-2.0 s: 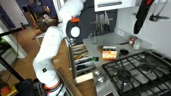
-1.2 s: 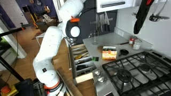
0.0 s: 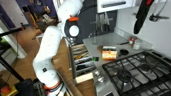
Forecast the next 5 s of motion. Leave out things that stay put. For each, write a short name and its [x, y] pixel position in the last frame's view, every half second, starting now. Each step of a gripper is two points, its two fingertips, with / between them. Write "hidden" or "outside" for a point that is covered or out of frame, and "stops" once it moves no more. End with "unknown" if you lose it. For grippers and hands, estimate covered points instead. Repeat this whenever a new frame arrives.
gripper: outside outside outside outside outside outside outside outside outside outside outside/[100, 1]

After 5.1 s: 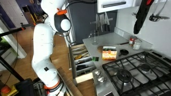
yellow spatula with wooden handle: hidden [90, 11] [90, 13] [90, 16] [90, 19] [93, 21] [96, 24] [95, 29] [96, 37] stops
gripper: [99, 1]/[98, 2] [93, 10]/[92, 11] [92, 13]/[91, 14] [91, 16]/[91, 16] [92, 19]/[91, 20] [96, 21]/[95, 21] [98, 24]/[98, 24] [98, 25]/[98, 26] [99, 23]/[96, 24] [95, 21]/[91, 21] [89, 18]/[83, 18]

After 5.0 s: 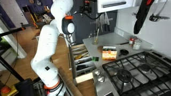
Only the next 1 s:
gripper: [89, 18]/[83, 18] [90, 13]/[83, 14] [92, 10]/[84, 11]

